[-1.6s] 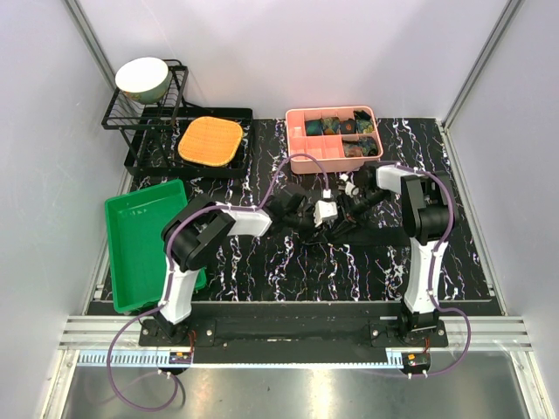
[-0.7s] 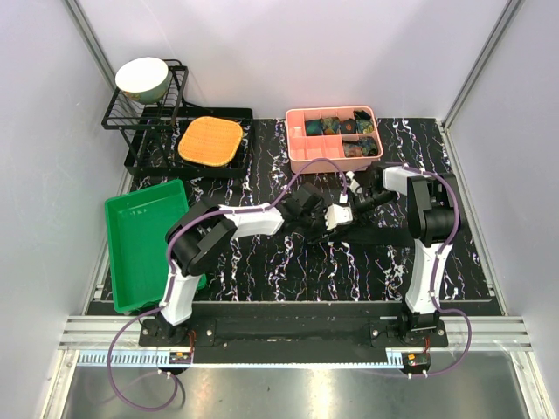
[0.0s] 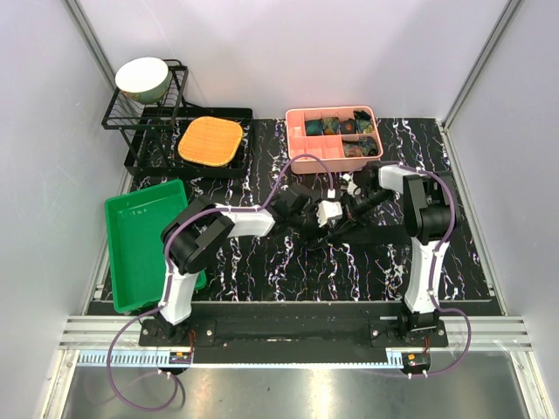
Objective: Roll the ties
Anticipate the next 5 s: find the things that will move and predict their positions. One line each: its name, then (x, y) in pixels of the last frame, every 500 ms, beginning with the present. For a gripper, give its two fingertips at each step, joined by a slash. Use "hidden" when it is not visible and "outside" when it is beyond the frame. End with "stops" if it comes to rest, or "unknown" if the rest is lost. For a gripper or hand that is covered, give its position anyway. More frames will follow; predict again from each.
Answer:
black tie: (363, 234) (363, 237) (363, 238) (363, 236) (361, 234) (360, 233) (359, 233) (359, 233) (356, 234) (352, 235) (351, 236)
right gripper: (330, 230)/(335, 237) (332, 227)/(338, 235) (335, 223)/(341, 230) (338, 219)/(343, 225) (335, 224)/(340, 231) (333, 229)/(338, 237) (344, 219)/(353, 228) (347, 213)/(356, 221) (337, 222)/(344, 229) (332, 229)/(339, 236) (333, 224)/(342, 230)

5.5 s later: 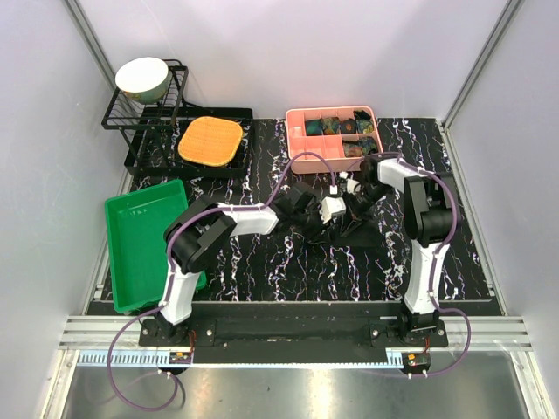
right gripper: (337, 228)/(343, 236) (335, 230)/(342, 237) (337, 226)/(344, 233) (342, 217)/(351, 222) (341, 215)/(349, 221) (337, 216)/(344, 222) (337, 214)/(343, 221) (333, 219)/(338, 226) (333, 224)/(339, 231) (337, 226)/(344, 233) (342, 215)/(349, 222)

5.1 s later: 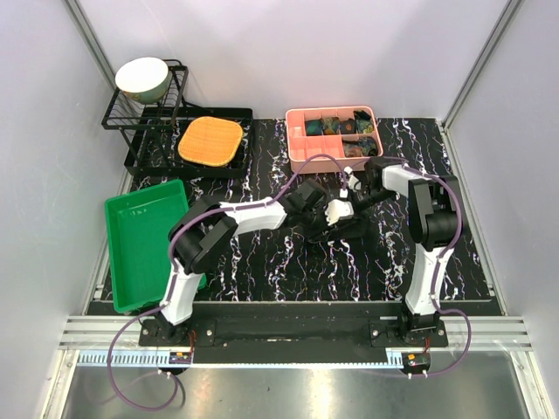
black tie: (345, 228) (346, 228) (347, 230) (347, 231) (347, 231) (347, 230) (343, 228) (334, 229) (326, 230) (319, 216) (313, 202)
left gripper: (330, 237)/(340, 223) (327, 238)/(337, 222) (328, 238)/(339, 222) (335, 240)/(341, 225) (337, 240)/(344, 225) (337, 239)/(344, 225) (336, 238)/(344, 224) (323, 240)/(330, 223) (310, 241)/(316, 222) (297, 236)/(303, 206) (287, 232)/(293, 191)
right gripper: (343, 212)/(349, 219) (336, 217)/(343, 224) (335, 222)/(342, 230) (361, 223)/(375, 230) (358, 218)/(366, 235) (349, 216)/(356, 227) (344, 218)/(350, 225) (338, 223)/(342, 229) (332, 227)/(335, 234) (325, 215)/(328, 220) (318, 202)/(321, 208)

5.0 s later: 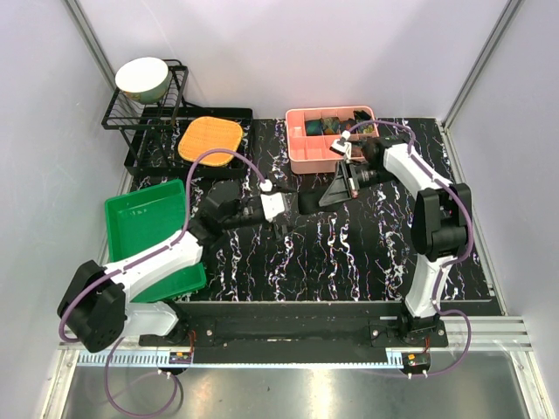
black tie: (314, 202) (309, 207) (306, 212) (304, 212) (302, 211) (301, 210) (302, 210) (303, 209) (308, 209) (311, 208) (314, 207)
left gripper: (286, 231)/(293, 191) (294, 231)/(295, 196) (301, 227)/(297, 202) (302, 225)/(296, 204) (301, 224)/(293, 203) (301, 223)/(292, 203) (303, 223)/(294, 203) (305, 222)/(297, 203) (313, 219)/(305, 202) (317, 216)/(309, 200) (321, 214)/(312, 199)
right gripper: (319, 202)/(321, 207) (314, 208)/(316, 213) (310, 212)/(312, 218) (308, 213)/(310, 218) (307, 212)/(309, 217) (307, 211)/(309, 216) stops

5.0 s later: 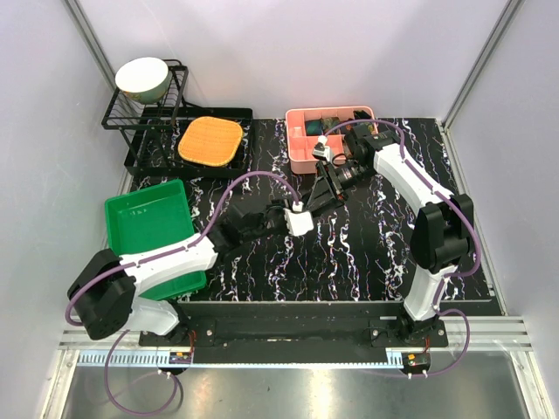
black tie: (314, 207) (314, 206) (315, 206) (315, 206) (315, 207) (315, 210) (315, 216) (321, 227) (326, 235) stops
left gripper: (321, 214)/(312, 199) (322, 213)/(313, 199) (323, 213)/(314, 198) (323, 213)/(314, 198) (323, 214)/(314, 199) (321, 217)/(314, 202) (319, 225)/(314, 209) (322, 236)/(321, 220) (324, 245)/(325, 227) stops
right gripper: (306, 207)/(313, 214) (307, 206)/(314, 213) (307, 206)/(314, 213) (308, 206)/(315, 213) (308, 207)/(315, 214) (309, 210)/(316, 217) (310, 217)/(317, 223) (316, 222)/(324, 228) (321, 225)/(330, 231) stops

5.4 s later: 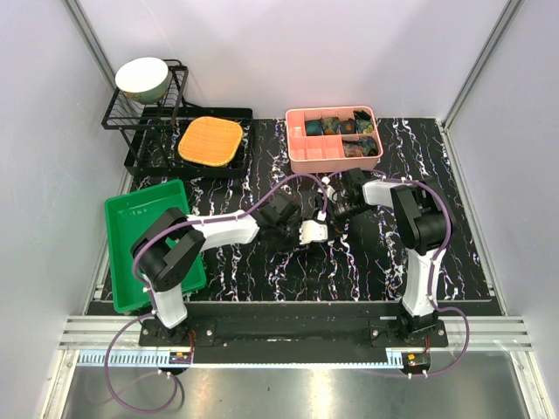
black tie: (325, 233) (324, 232) (321, 229) (315, 224) (332, 176) (347, 137) (341, 135) (329, 141) (320, 150) (318, 153) (317, 154)
left gripper: (325, 244)/(328, 226) (321, 245)/(326, 225) (312, 245)/(320, 224) (298, 243)/(310, 223) (278, 239)/(294, 223) (266, 238)/(284, 226) (257, 243)/(275, 229) (249, 247)/(268, 231) (245, 244)/(264, 229) (243, 244)/(261, 228) (241, 244)/(259, 228)
right gripper: (318, 223)/(330, 233) (319, 223)/(330, 232) (318, 221)/(327, 229) (316, 219)/(323, 224) (335, 174)/(341, 178) (345, 138)/(352, 143) (336, 136)/(344, 141) (325, 143)/(333, 145) (316, 153)/(325, 153) (312, 156)/(322, 156) (312, 157)/(322, 157)

